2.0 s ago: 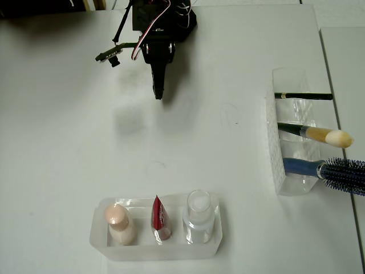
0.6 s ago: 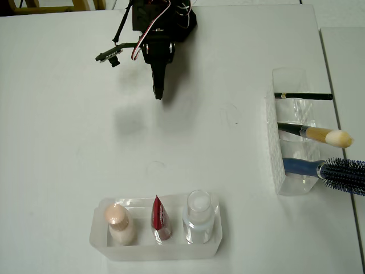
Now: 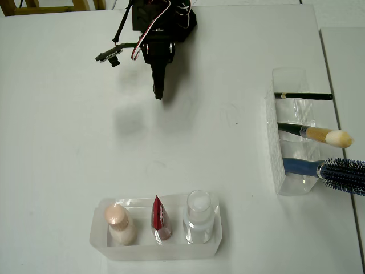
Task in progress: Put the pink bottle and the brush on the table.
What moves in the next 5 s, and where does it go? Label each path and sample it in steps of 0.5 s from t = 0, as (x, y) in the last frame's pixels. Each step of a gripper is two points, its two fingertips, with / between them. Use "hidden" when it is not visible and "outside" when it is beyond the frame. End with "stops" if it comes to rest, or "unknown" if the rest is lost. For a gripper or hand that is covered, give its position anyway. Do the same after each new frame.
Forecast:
gripper: (157, 100)/(157, 100) (157, 100)/(157, 100) (157, 100)/(157, 100) (157, 100)/(157, 100) (157, 100)/(157, 100) (157, 100)/(157, 100) (152, 92)/(152, 92) (148, 85)/(148, 85) (131, 86)/(131, 86) (119, 105)/(119, 105) (115, 125)/(115, 125)

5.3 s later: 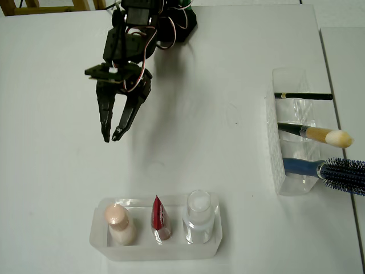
pink nail polish bottle: (120, 225) (120, 225) (120, 225) (120, 225) (120, 225) (120, 225) (120, 225) (120, 225) (121, 225) (119, 219) (114, 203)
gripper: (110, 142)/(110, 142) (103, 165)/(115, 167) (99, 183)/(126, 188) (97, 200)/(132, 207) (91, 219)/(133, 227) (91, 231)/(136, 239) (100, 239)/(140, 246) (100, 240)/(119, 244) (105, 242)/(116, 243) (103, 237)/(112, 238) (97, 221)/(107, 223)

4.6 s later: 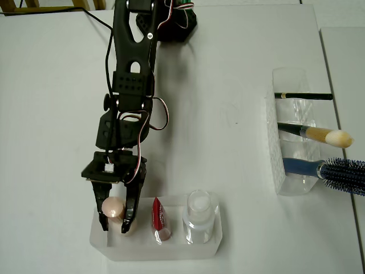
pink nail polish bottle: (119, 217) (113, 199) (111, 171) (116, 134) (102, 106) (84, 90) (67, 76) (49, 63) (45, 56) (46, 61) (42, 64)
gripper: (102, 234)/(112, 236) (96, 217)/(106, 218) (94, 186)/(105, 188) (104, 147)/(115, 149) (92, 117)/(102, 119) (62, 95)/(69, 99) (40, 77)/(47, 83) (29, 62)/(34, 68) (21, 50)/(24, 56) (23, 58)/(26, 64) (18, 60)/(21, 66)

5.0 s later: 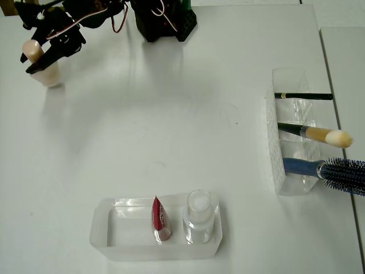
gripper: (18, 60)/(21, 66) (15, 59)/(18, 66) (18, 62)/(21, 68) (21, 63)/(24, 69) (21, 63)/(24, 69) (23, 63)/(30, 78) (28, 62)/(43, 93) (27, 61)/(47, 98) (19, 53)/(42, 92) (20, 39)/(45, 78) (32, 43)/(67, 81)

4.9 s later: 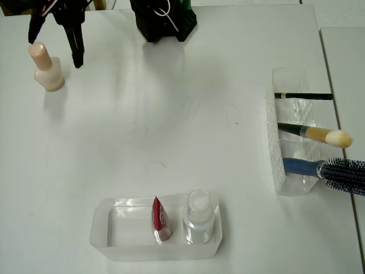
gripper: (30, 38)/(63, 78) (55, 62)/(92, 84) (120, 88)/(169, 94) (193, 116)/(235, 107) (243, 134)/(277, 119) (286, 138)/(315, 118) (310, 153)/(336, 133) (321, 156)/(344, 136) (320, 158)/(337, 144) (325, 155)/(333, 147) (328, 150)/(331, 147)

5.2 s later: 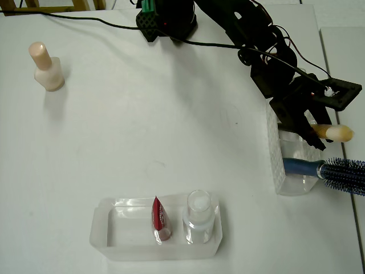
makeup brush with cream bristles: (314, 130) (313, 124) (314, 105) (298, 74) (244, 72) (178, 73) (124, 74) (103, 76) (93, 79) (85, 82) (86, 86)
gripper: (328, 150)/(331, 147) (325, 146)/(328, 142) (328, 126)/(332, 123) (313, 92)/(317, 89) (249, 96)/(254, 94) (173, 93)/(179, 92) (119, 92)/(124, 92) (86, 88)/(91, 89) (71, 95)/(75, 96) (76, 95)/(80, 96) (76, 101)/(80, 102)

